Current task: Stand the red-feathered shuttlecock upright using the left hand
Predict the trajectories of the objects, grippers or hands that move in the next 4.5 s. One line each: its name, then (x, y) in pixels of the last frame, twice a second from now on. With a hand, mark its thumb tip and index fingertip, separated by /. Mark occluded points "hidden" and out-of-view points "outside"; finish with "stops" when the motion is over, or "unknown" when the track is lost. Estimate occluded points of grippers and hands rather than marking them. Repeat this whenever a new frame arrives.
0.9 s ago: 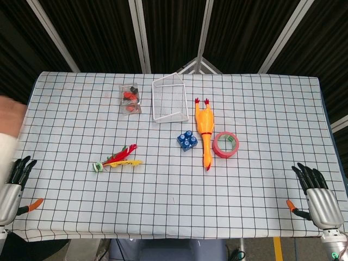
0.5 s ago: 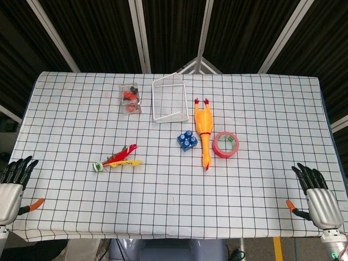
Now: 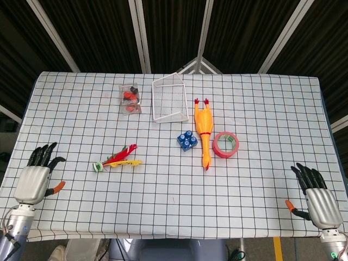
left robot hand: (65, 182)/(66, 160) (107, 171)/(110, 152) (127, 169)/(129, 157) (134, 166)/(136, 159) (131, 162)/(132, 158) (121, 157)/(121, 152) (108, 157)/(109, 154) (107, 160)/(108, 153) (101, 170)/(99, 145) (75, 180)/(70, 142)

